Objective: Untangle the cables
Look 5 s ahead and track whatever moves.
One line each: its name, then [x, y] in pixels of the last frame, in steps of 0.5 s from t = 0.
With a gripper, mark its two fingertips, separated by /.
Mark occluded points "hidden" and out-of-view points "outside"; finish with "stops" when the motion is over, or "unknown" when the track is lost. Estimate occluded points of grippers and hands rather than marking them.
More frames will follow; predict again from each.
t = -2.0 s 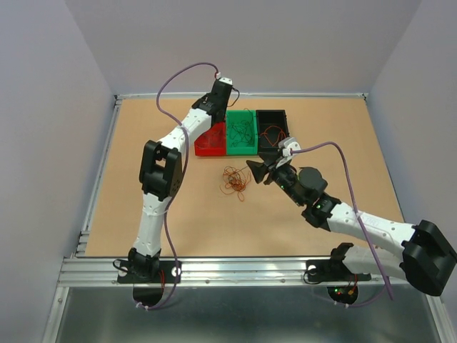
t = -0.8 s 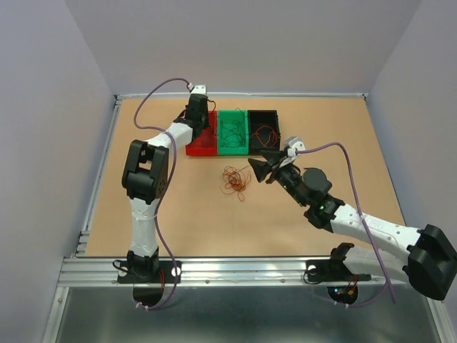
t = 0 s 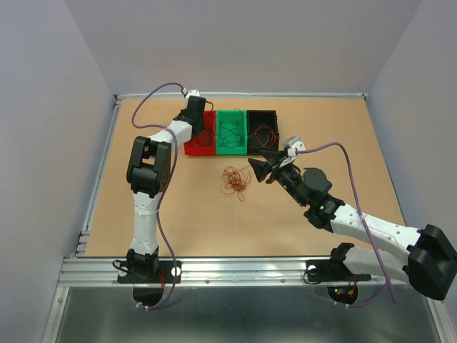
long orange cable: [236, 182] [236, 182] [236, 182] [236, 182] [236, 182] [236, 182] [236, 183] [236, 187] [242, 185] [246, 186] [240, 182]
short orange cable: [237, 183] [237, 183] [237, 183] [237, 183] [237, 183] [237, 183] [237, 184] [236, 187] [243, 185] [247, 186] [241, 182]
thin dark cable: [235, 178] [235, 178] [235, 178] [235, 178] [235, 178] [235, 178] [235, 179] [236, 184] [243, 182] [246, 182] [240, 179]
robot's left gripper: [195, 127]/[195, 127] [193, 128]/[200, 127] [191, 117]/[199, 117] [204, 129]/[222, 141] [219, 152]/[230, 166] [217, 149]/[229, 163] [213, 143]/[225, 157] [222, 150]/[231, 167] [227, 160]/[232, 180] [234, 169]/[236, 183] [234, 169]/[236, 176]
robot's right gripper: [249, 157]/[260, 150] [249, 157]/[260, 150] [248, 158]/[260, 151] [242, 170]/[254, 163] [246, 171]/[253, 167] [239, 172]/[244, 168] [239, 175]/[239, 175] [244, 174]/[244, 174] [246, 170]/[246, 170] stops

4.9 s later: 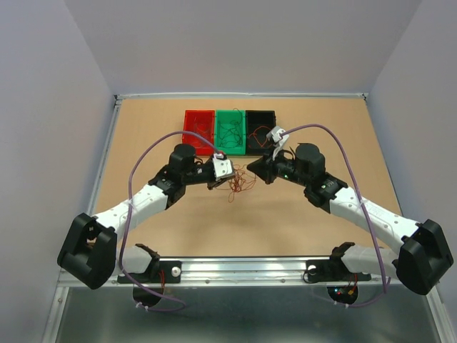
long orange cable: [239, 182] [242, 182] [241, 176] [235, 170] [235, 176] [233, 173] [233, 176] [234, 179] [234, 181] [233, 179] [231, 176]
short orange cable: [241, 182] [243, 182] [243, 176] [236, 170] [236, 176] [234, 173] [233, 176] [235, 180] [235, 183] [233, 180] [232, 177]
thin dark cable: [240, 179] [243, 179] [242, 174] [235, 168] [235, 173] [233, 171] [233, 173] [233, 175] [234, 178] [233, 175] [232, 173]
robot's left gripper: [234, 170]/[236, 176] [233, 166]/[237, 180] [237, 168]/[237, 168] [230, 158]/[230, 158] [231, 162]/[231, 162] [231, 162]/[231, 162] [232, 166]/[232, 166] [233, 168]/[233, 168] [233, 166]/[233, 166] [232, 165]/[232, 165] [229, 160]/[229, 160]
robot's right gripper: [246, 167]/[246, 167] [245, 167]/[245, 167] [248, 165]/[248, 165] [263, 160]/[266, 158] [245, 181]/[248, 177] [235, 175]/[237, 171] [232, 173]/[235, 168] [232, 168]/[237, 163] [235, 169]/[242, 163] [233, 180]/[239, 170] [232, 182]/[239, 170]

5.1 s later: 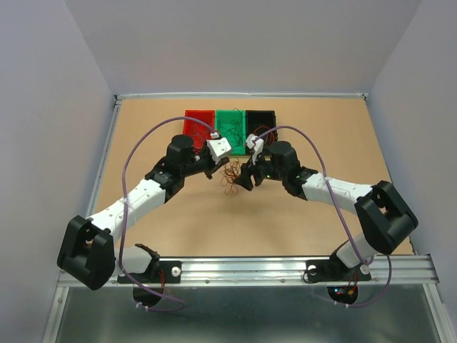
long orange cable: [231, 176] [230, 176] [232, 166] [230, 151] [212, 137] [129, 131] [148, 139] [207, 130] [264, 103] [268, 102] [264, 86]
short orange cable: [231, 177] [231, 177] [234, 170] [241, 159] [259, 146] [311, 148] [301, 153] [301, 155] stops
thin dark cable: [231, 172] [231, 172] [234, 165] [242, 156] [269, 148] [315, 148] [303, 149] stops
robot's left gripper: [229, 160]/[229, 160] [229, 159]/[229, 159] [225, 157]/[225, 157] [193, 134]/[193, 134] [160, 123]/[160, 123] [87, 118]/[87, 118] [122, 106]/[122, 106] [200, 70]/[200, 70] [256, 56]/[256, 56] [248, 93]/[248, 93] [252, 44]/[252, 44]
robot's right gripper: [232, 181]/[239, 170] [232, 174]/[236, 167] [233, 167]/[233, 167] [249, 155]/[249, 155] [284, 145]/[284, 145] [331, 149]/[331, 149] [309, 152]/[309, 152] [310, 151]/[310, 151] [317, 148]/[317, 148] stops

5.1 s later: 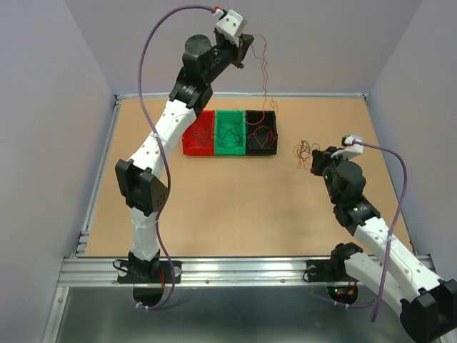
long orange cable: [264, 82] [261, 90] [265, 93] [268, 91] [272, 90] [273, 90] [276, 86] [286, 77] [279, 84] [263, 104] [258, 112]
short orange cable: [303, 156] [303, 156] [301, 156] [295, 160] [282, 174] [278, 181] stops
thin dark cable: [306, 151] [305, 151] [303, 152] [296, 156] [277, 165] [270, 169] stops
robot's left gripper: [252, 37]/[252, 37] [249, 55]/[249, 55] [256, 57]/[256, 57] [263, 43]/[263, 43] [269, 47]/[269, 47] [267, 47]/[267, 47] [265, 47]/[265, 47] [258, 55]/[258, 55] [250, 59]/[250, 59] [243, 79]/[243, 79] [247, 83]/[247, 83]
robot's right gripper: [315, 149]/[315, 149] [315, 149]/[315, 149] [313, 150]/[313, 150] [297, 154]/[311, 154] [272, 136]/[293, 130] [264, 106]/[283, 100] [279, 95]/[279, 95] [309, 79]/[309, 79] [283, 86]/[283, 86] [260, 121]/[260, 121] [257, 125]/[257, 125]

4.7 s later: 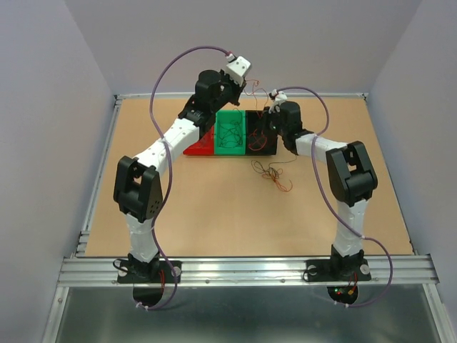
long orange cable: [258, 111] [258, 113] [258, 114] [258, 117] [263, 125] [263, 131] stops
short orange cable: [278, 181] [278, 181] [278, 181] [278, 181] [278, 181] [278, 181] [278, 181] [278, 181] [278, 180] [278, 177] [276, 166]
robot's left gripper: [246, 83]/[246, 83] [247, 83]/[247, 83] [248, 84]/[248, 84] [249, 89]/[249, 89] [260, 109]/[260, 109] [258, 128]/[258, 128] [246, 107]/[262, 118] [243, 143]/[255, 157] [253, 158]/[262, 174] [249, 154]/[259, 171] [251, 154]/[260, 174]
robot's right gripper: [255, 124]/[255, 124] [260, 124]/[260, 124] [260, 123]/[265, 122] [260, 121]/[272, 119] [273, 117]/[286, 117] [289, 118]/[302, 119] [284, 132]/[300, 132] [284, 163]/[293, 163] [270, 185]/[281, 183] [277, 188]/[277, 188] [276, 179]/[276, 179]

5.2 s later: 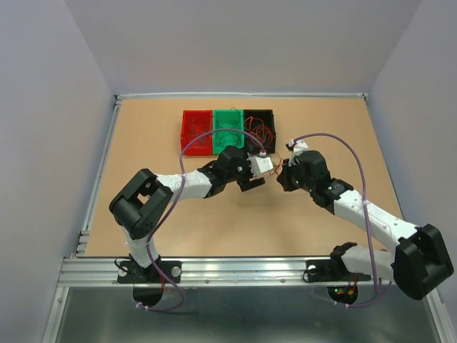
short orange cable: [276, 166] [278, 168] [280, 169] [292, 159] [335, 178] [315, 176] [313, 167] [279, 136] [267, 120] [260, 119] [262, 103]
thin dark cable: [272, 165] [274, 166] [276, 170] [248, 145] [206, 108] [220, 119] [229, 132] [230, 143] stops
robot's left gripper: [249, 158]/[256, 179] [253, 154]/[260, 174] [265, 166]/[267, 173] [247, 145]/[247, 145] [202, 116]/[202, 116] [214, 119]/[214, 119] [222, 133]/[227, 136] [215, 127]/[229, 133] [215, 128]/[231, 136] [223, 137]/[234, 144] [232, 135]/[232, 135]
robot's right gripper: [276, 179]/[276, 179] [278, 179]/[278, 179] [280, 177]/[280, 177] [303, 167]/[303, 167] [334, 165]/[334, 165] [326, 168]/[326, 168] [318, 167]/[318, 167] [283, 133]/[283, 133] [268, 111]/[268, 111] [261, 108]/[261, 108] [263, 90]/[263, 90]

